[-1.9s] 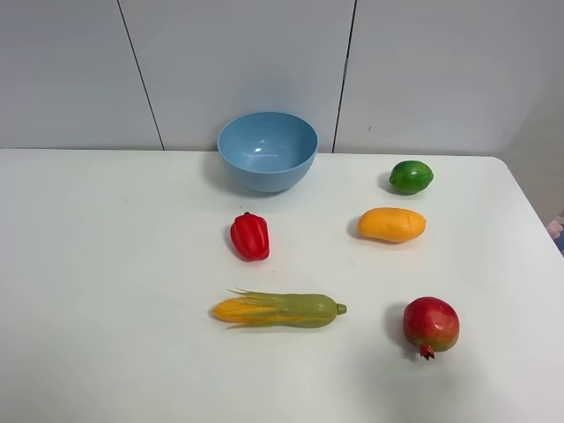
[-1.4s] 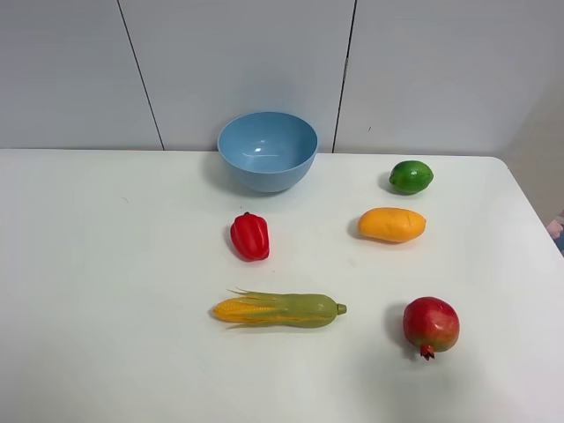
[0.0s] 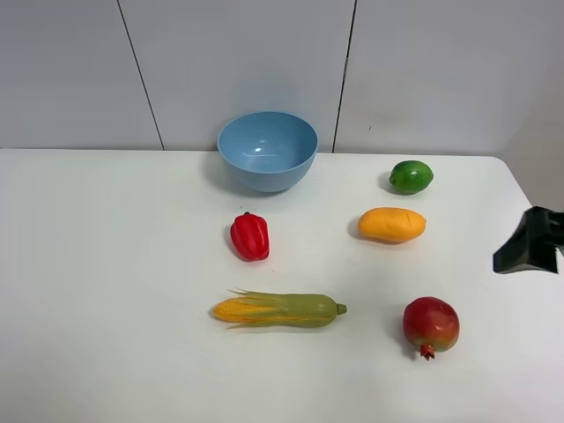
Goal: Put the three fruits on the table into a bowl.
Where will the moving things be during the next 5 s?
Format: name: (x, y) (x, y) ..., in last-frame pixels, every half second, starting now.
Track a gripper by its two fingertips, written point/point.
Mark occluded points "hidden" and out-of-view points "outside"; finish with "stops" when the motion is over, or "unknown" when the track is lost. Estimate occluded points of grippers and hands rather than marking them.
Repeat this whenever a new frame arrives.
red pomegranate: (431, 326) (431, 326) (431, 326) (431, 326) (425, 304) (389, 163) (308, 111) (266, 136) (267, 160) (272, 156) (261, 159)
black robot gripper: (495, 271)/(562, 295) (437, 284)/(514, 307) (416, 297)/(497, 319) (409, 315)/(484, 338) (393, 308)/(462, 321) (361, 164)/(419, 172) (286, 114)/(332, 117) (249, 129)/(302, 128) (270, 126)/(330, 112) (344, 154)/(407, 134) (408, 157)/(475, 149)

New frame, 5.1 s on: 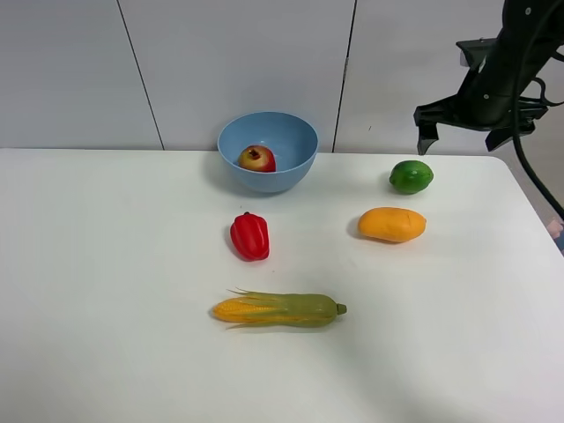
green lime: (411, 177) (411, 177) (411, 177) (411, 177) (411, 177) (413, 177) (356, 158) (295, 138) (293, 152) (288, 154) (285, 155)
black robot gripper: (421, 154)/(490, 150) (418, 156)/(482, 168) (423, 140)/(471, 176) (414, 146)/(449, 190) (402, 161)/(431, 203) (401, 164)/(421, 195) (340, 153)/(366, 165) (277, 142)/(309, 135) (263, 143)/(305, 124) (299, 151)/(329, 129) (342, 168)/(360, 143)

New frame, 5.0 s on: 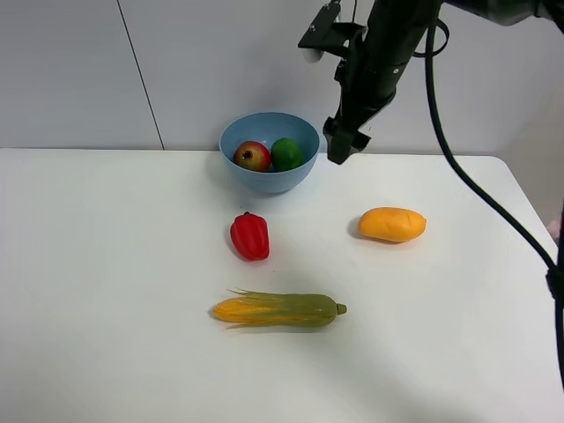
yellow-orange mango: (391, 225) (391, 225) (391, 225) (391, 225) (391, 225) (384, 219) (338, 157) (296, 113) (288, 128) (281, 143) (276, 152)
black robot gripper: (336, 163)/(354, 139) (410, 228)/(421, 192) (410, 245)/(416, 205) (392, 247)/(399, 207) (388, 250)/(395, 211) (374, 240)/(385, 207) (320, 171)/(346, 148) (280, 119)/(314, 101) (276, 120)/(322, 102) (272, 120)/(329, 102) (349, 141)/(422, 126)

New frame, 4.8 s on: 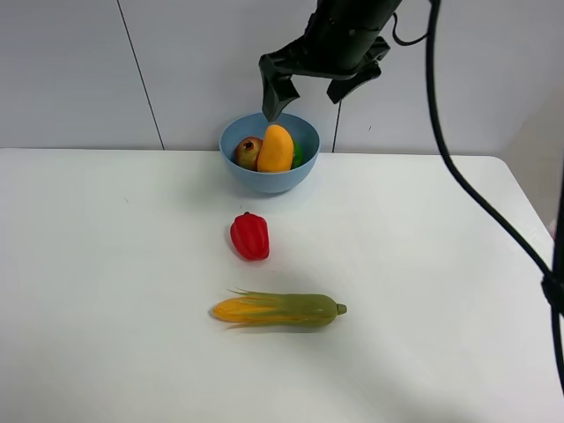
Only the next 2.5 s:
black robot gripper: (270, 121)/(334, 102) (468, 172)/(553, 162) outside outside outside outside

